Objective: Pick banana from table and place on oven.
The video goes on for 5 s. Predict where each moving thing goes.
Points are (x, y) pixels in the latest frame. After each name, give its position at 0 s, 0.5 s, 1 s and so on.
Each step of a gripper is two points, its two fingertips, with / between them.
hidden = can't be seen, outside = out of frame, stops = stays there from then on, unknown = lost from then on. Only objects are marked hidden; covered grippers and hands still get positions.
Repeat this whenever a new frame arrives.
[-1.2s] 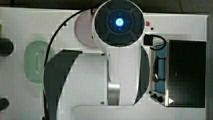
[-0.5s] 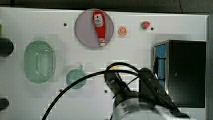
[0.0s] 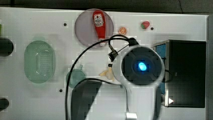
peeled yellow toy banana: (109, 73) (109, 73) (109, 73) hidden hidden hidden hidden (136, 48) (171, 52) hidden hidden
gripper: (127, 78)/(115, 61) (119, 84)/(110, 71) (117, 70)/(108, 58) (113, 81)/(104, 70) (109, 78)/(104, 72) (108, 72)/(105, 68) (110, 74)/(106, 70) (122, 65)/(117, 58) (167, 68)/(163, 61) (199, 82)/(194, 77) (198, 80)/(189, 71)

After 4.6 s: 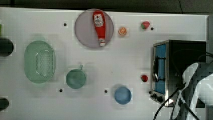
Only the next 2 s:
gripper: (199, 86)/(194, 81) (200, 79)/(187, 68) (205, 79)/(188, 68) (208, 86)/(185, 72) (164, 82)/(143, 59)

